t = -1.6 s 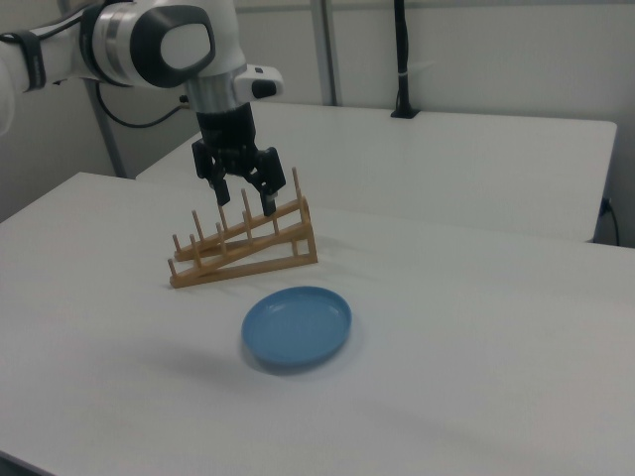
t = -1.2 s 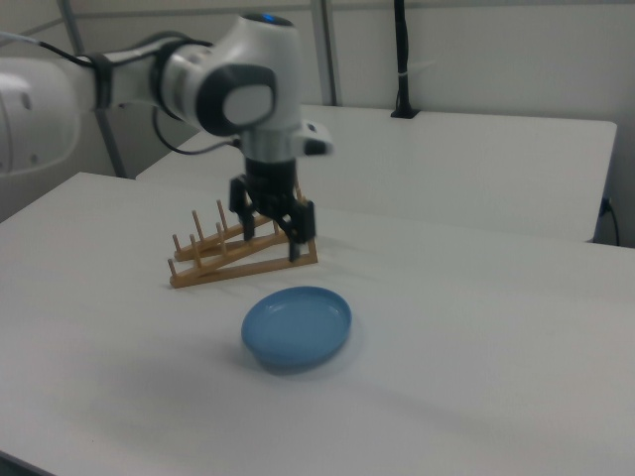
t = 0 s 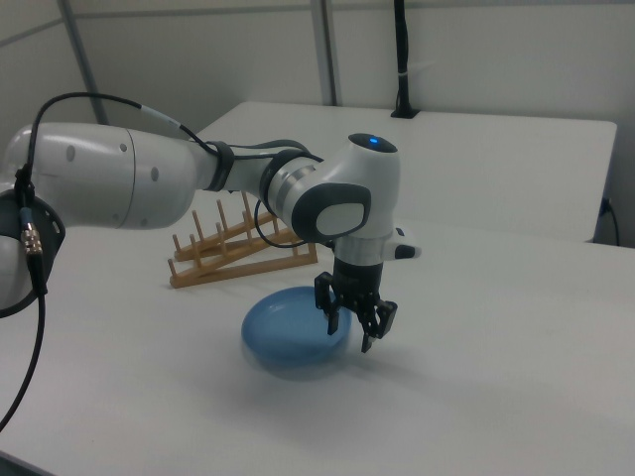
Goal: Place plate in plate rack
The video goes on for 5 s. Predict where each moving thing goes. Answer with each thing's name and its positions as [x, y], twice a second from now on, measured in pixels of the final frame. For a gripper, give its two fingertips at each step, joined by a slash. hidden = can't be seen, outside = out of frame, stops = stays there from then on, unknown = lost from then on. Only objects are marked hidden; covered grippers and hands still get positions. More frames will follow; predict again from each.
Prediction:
blue plate: [297, 326] [297, 326] [296, 321] [294, 313] [296, 274] [301, 209] [307, 144] [298, 129] [284, 143] [288, 153] [292, 163]
black robot gripper: [331, 333]/[365, 351] [336, 335]/[357, 346] [338, 330]/[350, 337] [338, 321]/[345, 325] [335, 274]/[340, 275] [332, 194]/[336, 193] [328, 113]/[332, 111] [311, 89]/[315, 86] [291, 101]/[295, 97] [293, 111]/[297, 105] [290, 118]/[295, 112]

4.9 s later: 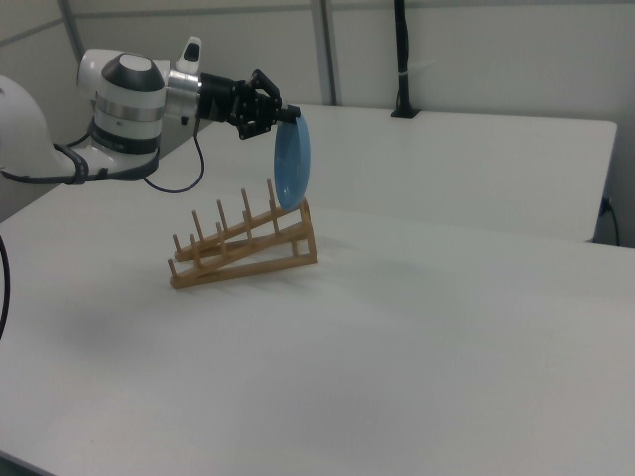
blue plate: [292, 162] [290, 169] [289, 176] [288, 182] stops
black robot gripper: [295, 119]/[299, 113] [260, 113]/[272, 108] [226, 107]/[245, 103] [195, 102]/[220, 98] [195, 102]/[221, 98] [196, 109]/[222, 106] [197, 120]/[222, 118] [197, 131]/[223, 130] [198, 135]/[224, 134] [200, 135]/[227, 133] [205, 132]/[238, 130]

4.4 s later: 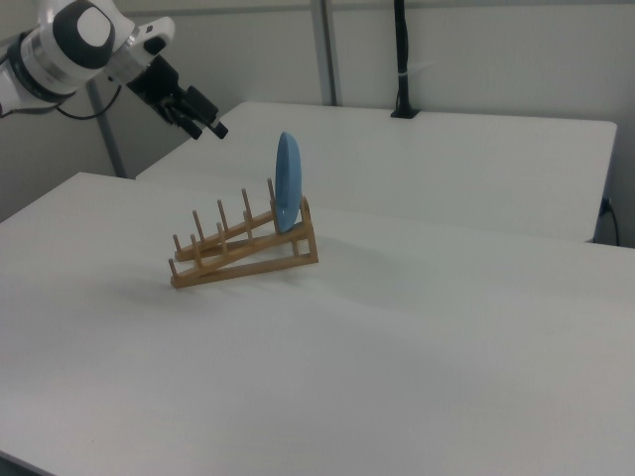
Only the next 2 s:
black robot gripper: [198, 136]/[224, 134] [204, 132]/[236, 130] [209, 129]/[247, 127] [205, 161]/[247, 169] [202, 182]/[247, 196]

